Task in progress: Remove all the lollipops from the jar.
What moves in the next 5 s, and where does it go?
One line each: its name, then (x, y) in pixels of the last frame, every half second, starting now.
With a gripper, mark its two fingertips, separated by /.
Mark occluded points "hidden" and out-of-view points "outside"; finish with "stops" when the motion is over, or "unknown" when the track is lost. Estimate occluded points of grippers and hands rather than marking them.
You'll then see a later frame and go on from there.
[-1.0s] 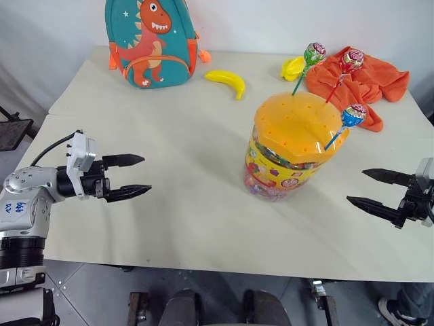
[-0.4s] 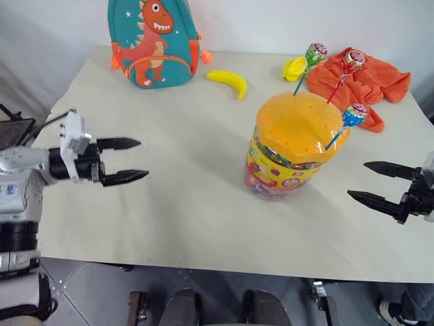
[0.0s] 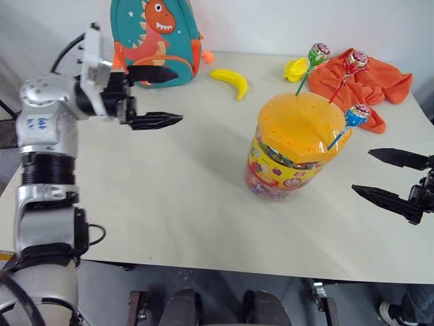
green lollipop: (315, 62) (317, 60) (319, 58) (319, 60) (320, 5) (242, 52) (172, 116) (132, 154) stops
blue lollipop: (354, 120) (355, 120) (358, 119) (358, 119) (358, 119) (358, 119) (358, 119) (357, 119) (354, 123) (353, 126) (377, 147)
yellow toy banana: (231, 80) (232, 76) hidden hidden (243, 77) stops
left gripper: (179, 75)/(183, 117) (261, 48)/(269, 81) (300, 68)/(304, 102) (312, 69)/(316, 75) (324, 0)/(328, 0) (242, 50)/(245, 51) (176, 112)/(178, 116) (144, 139)/(145, 147) (164, 119)/(164, 143) (180, 103)/(178, 140) (176, 102)/(174, 139)
right gripper: (368, 151)/(351, 186) (382, 126)/(357, 165) (414, 132)/(384, 165) (433, 129)/(400, 162) (433, 122)/(410, 153) (426, 119)/(400, 150) (415, 116)/(388, 147) (401, 116)/(374, 147) (358, 116)/(335, 148) (323, 117)/(310, 141) (354, 142)/(345, 156)

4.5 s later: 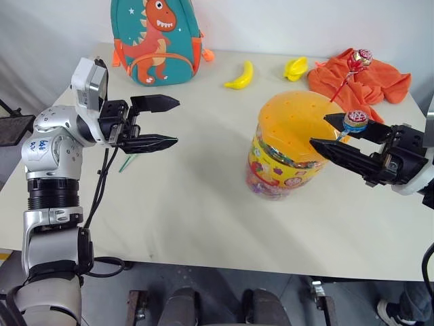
blue lollipop: (353, 126) (377, 147) (402, 169) (408, 197) (364, 202) (347, 207) (340, 209) stops
red lollipop: (356, 67) (357, 68) (357, 70) (357, 70) (356, 70) (354, 69) (365, 58) (404, 31) (416, 122) (405, 177) (396, 179)
left gripper: (180, 103)/(178, 140) (176, 102)/(174, 139) (172, 101)/(170, 139) (172, 100)/(168, 139) (171, 102)/(167, 142) (174, 102)/(169, 144) (173, 101)/(168, 144) (169, 102)/(164, 145) (164, 108)/(160, 149) (159, 118)/(160, 153) (150, 120)/(162, 144)
right gripper: (323, 117)/(310, 141) (354, 142)/(345, 156) (384, 167)/(379, 172) (395, 196)/(393, 198) (387, 169)/(363, 177) (345, 108)/(325, 127) (337, 71)/(323, 88) (371, 47)/(364, 55) (399, 131)/(397, 134) (402, 179)/(394, 182) (413, 168)/(382, 176)

